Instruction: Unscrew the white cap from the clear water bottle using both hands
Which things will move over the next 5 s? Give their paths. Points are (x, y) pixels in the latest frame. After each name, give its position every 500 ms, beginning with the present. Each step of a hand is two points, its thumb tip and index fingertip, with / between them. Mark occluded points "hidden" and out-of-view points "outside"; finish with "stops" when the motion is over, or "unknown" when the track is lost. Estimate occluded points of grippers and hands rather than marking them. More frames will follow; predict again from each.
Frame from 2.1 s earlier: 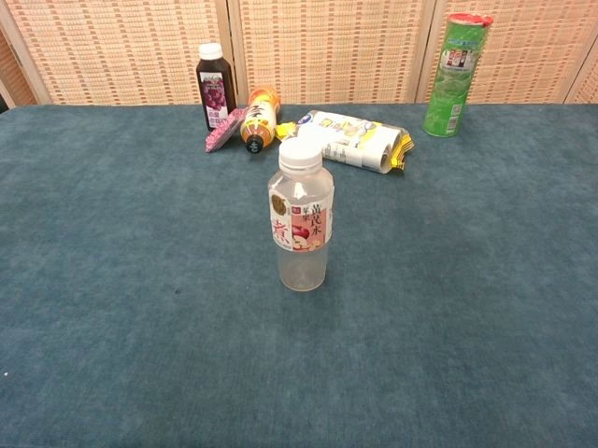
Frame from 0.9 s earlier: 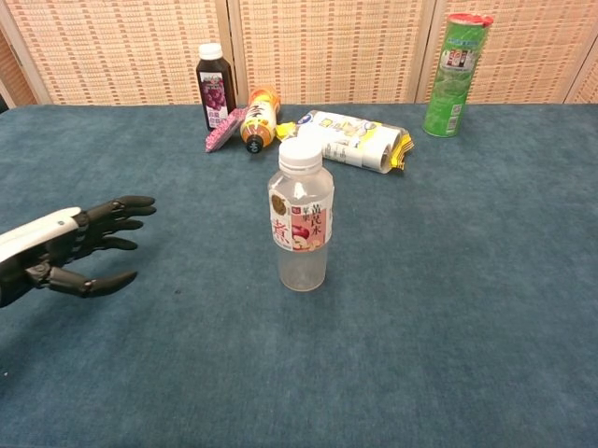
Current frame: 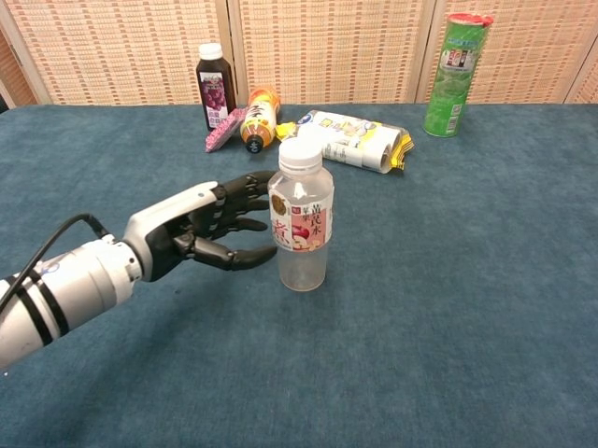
clear water bottle: (301, 220) (301, 220) (310, 216) (304, 183) (308, 170) (308, 169) (302, 173) (312, 177) (312, 180) (312, 183) (319, 197)
white bottle cap: (300, 152) (300, 152) (314, 147) (307, 109) (318, 94) (322, 92) (315, 97) (320, 101) (321, 105) (323, 108) (324, 117)
left robot hand: (277, 248)/(283, 174) (312, 242)/(305, 172) (327, 231)/(315, 172) (325, 193)/(306, 139) (331, 178)/(313, 126) (332, 176)/(315, 124) (324, 182)/(308, 129) (335, 185)/(317, 133) (335, 189)/(317, 135) (335, 193)/(317, 137) (342, 206)/(321, 144)
right robot hand: outside outside outside outside (383, 105)/(336, 66) (328, 112)/(288, 77) (333, 106)/(304, 78) (334, 110)/(306, 80) (334, 120)/(307, 93) (334, 125)/(311, 99) (340, 122)/(322, 98)

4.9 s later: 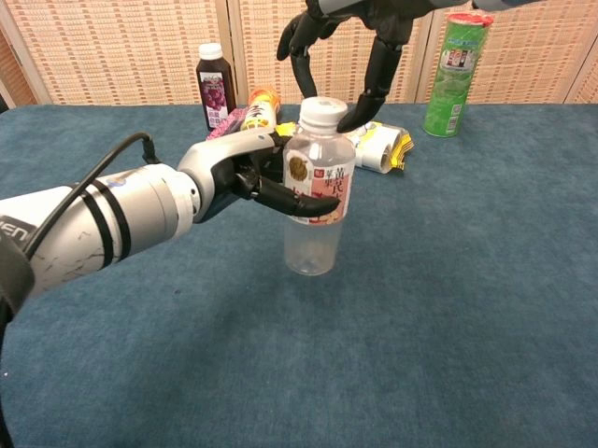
clear water bottle: (317, 192) (329, 215) (307, 189) (316, 194) (320, 196) (321, 201) (332, 218) (336, 213) (261, 146) (250, 190) (250, 179)
white bottle cap: (323, 112) (328, 137) (308, 115) (321, 121) (329, 123) (331, 128) (317, 136) hidden hidden (157, 222) (149, 240)
left robot hand: (340, 201)/(319, 140) (350, 226)/(329, 161) (330, 199)/(312, 139) (338, 206)/(320, 143) (343, 211)/(326, 146) (344, 216)/(328, 149) (354, 234)/(337, 162) (356, 229)/(340, 156) (282, 161)/(256, 104) (271, 208)/(252, 153) (259, 208)/(242, 122)
right robot hand: (338, 130)/(313, 103) (346, 93)/(356, 81) (377, 136)/(303, 53) (336, 126)/(306, 101) (335, 137)/(299, 111) (335, 140)/(312, 117) (346, 126)/(332, 114) (350, 68)/(338, 93) (448, 94)/(448, 0) (557, 92)/(596, 0) (573, 101)/(596, 0)

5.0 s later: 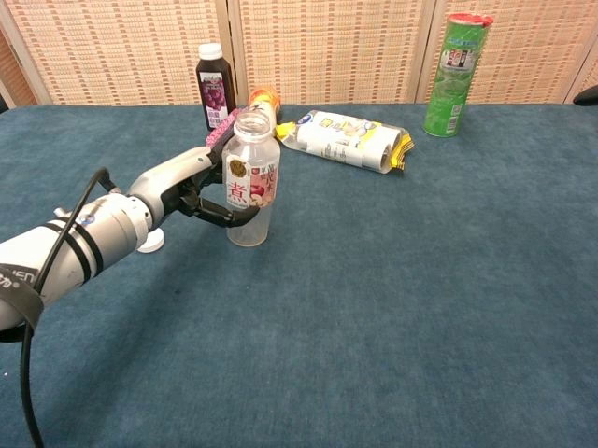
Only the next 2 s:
clear water bottle: (250, 179) (240, 179) (235, 175) stops
left robot hand: (259, 208)/(242, 122) (249, 207)/(235, 136) (233, 198)/(224, 131) (155, 172)/(163, 100) outside
right robot hand: (573, 101)/(596, 0) (577, 105)/(559, 0) outside (578, 13)/(596, 0) outside

